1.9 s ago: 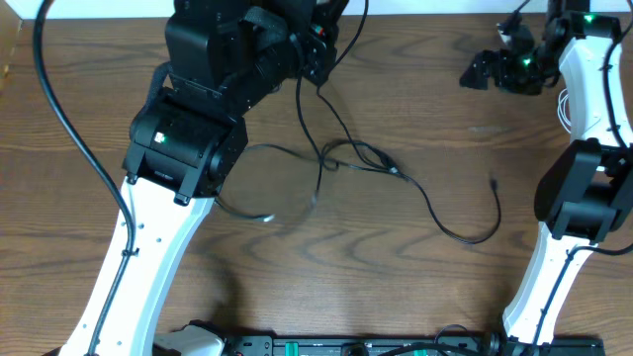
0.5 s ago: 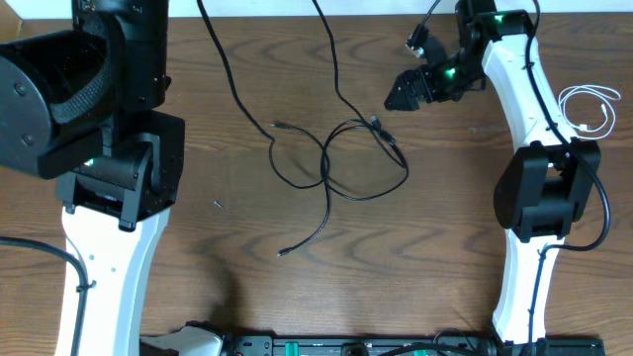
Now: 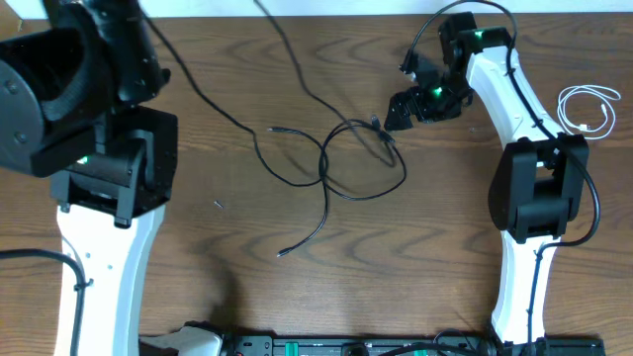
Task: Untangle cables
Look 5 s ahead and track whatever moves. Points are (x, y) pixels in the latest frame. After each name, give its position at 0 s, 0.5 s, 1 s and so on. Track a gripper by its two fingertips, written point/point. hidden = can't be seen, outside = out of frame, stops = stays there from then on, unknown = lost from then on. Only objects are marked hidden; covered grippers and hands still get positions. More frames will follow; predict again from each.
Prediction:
long black cable: (277, 121) (220, 129) (213, 133) (209, 147) (207, 165) (206, 176) (207, 178) (207, 179) (208, 180) (212, 179) (225, 175)
short black cable: (345, 178) (301, 181) (296, 181) (289, 184) (289, 187) (300, 194) (301, 194) (302, 195) (303, 195) (314, 198) (348, 191)
robot's left gripper: outside outside outside outside outside (125, 2)/(127, 1) outside (149, 15)/(152, 14) stops
robot's right gripper: (387, 128)/(421, 121) (372, 141)/(403, 139) (333, 170)/(358, 170) (329, 183)/(336, 182) (326, 186)/(335, 185) (379, 167)/(379, 167) (451, 126)/(456, 126) (368, 175)/(386, 170) (340, 198)/(364, 191) (354, 210)/(374, 202) (417, 176)/(417, 176)

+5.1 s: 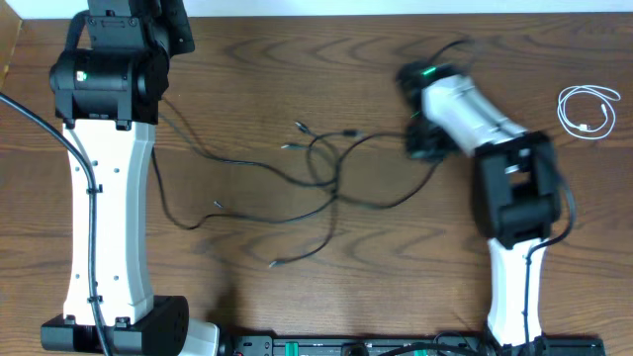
long black cable: (229, 173) (302, 99) (242, 111) (259, 114) (268, 115) (277, 117) (259, 125) (265, 128) (295, 125) (326, 121) (347, 134)
short black cable: (361, 186) (490, 84) (539, 89) (569, 99) (580, 114) (591, 129) (603, 127) (612, 145) (613, 153) stops
robot's left gripper: (151, 11)/(153, 11) (111, 14)/(114, 14) (7, 25)/(10, 24) (24, 26)/(26, 25) (31, 26)/(34, 25) (22, 42)/(24, 41) (44, 44)/(46, 43) (154, 10)/(156, 9) (262, 6)/(264, 6) (379, 88)/(382, 89) (400, 115)/(438, 124)
robot's right gripper: (441, 159)/(441, 159) (581, 30)/(581, 30) outside outside outside outside outside outside (591, 49)/outside (535, 53)/(573, 65) (518, 51)/(556, 59)

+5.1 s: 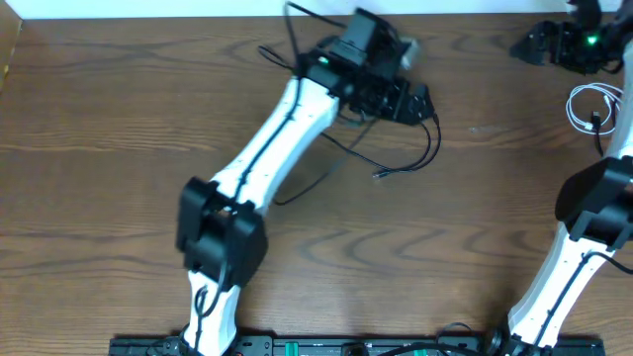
long black cable: (351, 136) (342, 133) (337, 137) (334, 142) (332, 147) (331, 148) (331, 148) (336, 148) (349, 148) (364, 143) (433, 125)
robot's left gripper: (394, 101)/(432, 110) (356, 100)/(402, 113) (336, 111)/(375, 132) (281, 66)/(333, 74) (205, 58)/(264, 54) (206, 59)/(265, 56) (205, 62)/(264, 58) stops
robot's right gripper: (509, 50)/(547, 57) (476, 45)/(517, 49) (499, 46)/(540, 55) (450, 50)/(490, 49) (344, 106)/(373, 77) (328, 136)/(350, 102) (328, 144)/(348, 112) (340, 150)/(354, 128) (367, 140)/(368, 139) (382, 133)/(382, 133) (524, 42)/(524, 42)

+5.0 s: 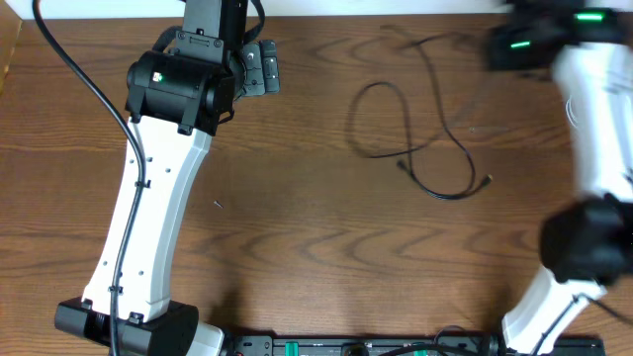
long black cable: (427, 124) (518, 139) (531, 150) (537, 160) (540, 163) (544, 161) (545, 161) (554, 161) (596, 158) (605, 158) (603, 164)
short black cable: hidden (613, 153) (613, 153) (613, 153) (613, 153) (613, 153) (613, 153) (614, 153) (619, 147) (621, 141) (621, 140)
robot's right gripper: (507, 46)/(507, 46) outside outside (612, 56)/outside (496, 99)/(529, 99) (446, 151)/(471, 150) (433, 176)/(451, 174) (450, 171)/(450, 171) (558, 167)/(558, 167) (587, 156)/(613, 174) (525, 90)/(567, 100)

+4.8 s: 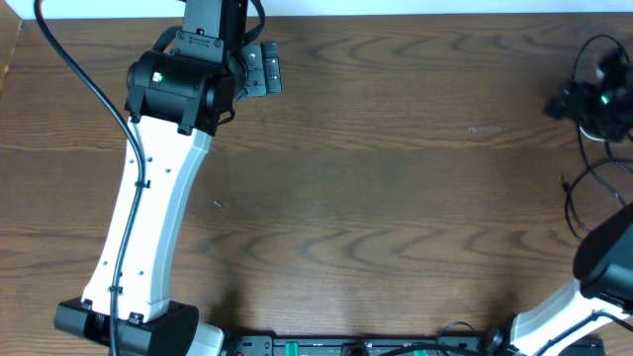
robot's left gripper: (208, 67)/(266, 64) (208, 67)/(266, 63) (208, 67)/(266, 64) (208, 67)/(266, 64) (208, 67)/(266, 64) (208, 67)/(266, 64) (208, 67)/(266, 64) (208, 67)/(266, 64) (203, 54)/(262, 49) (173, 61)/(231, 57) (159, 135)/(215, 130)
robot's right gripper: (543, 105)/(582, 120) (494, 81)/(551, 82) (492, 84)/(553, 78) (473, 93)/(536, 74) (483, 159)/(551, 148) (478, 193)/(539, 186) (472, 200)/(530, 194) stops

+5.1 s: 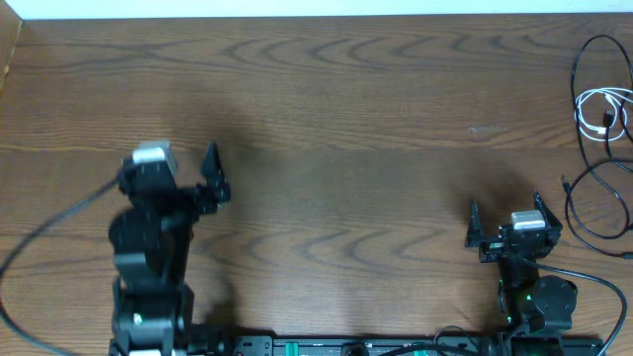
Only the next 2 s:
robot's left gripper: (158, 152)/(214, 146) (170, 193)/(221, 188) (172, 205)/(221, 198) stops

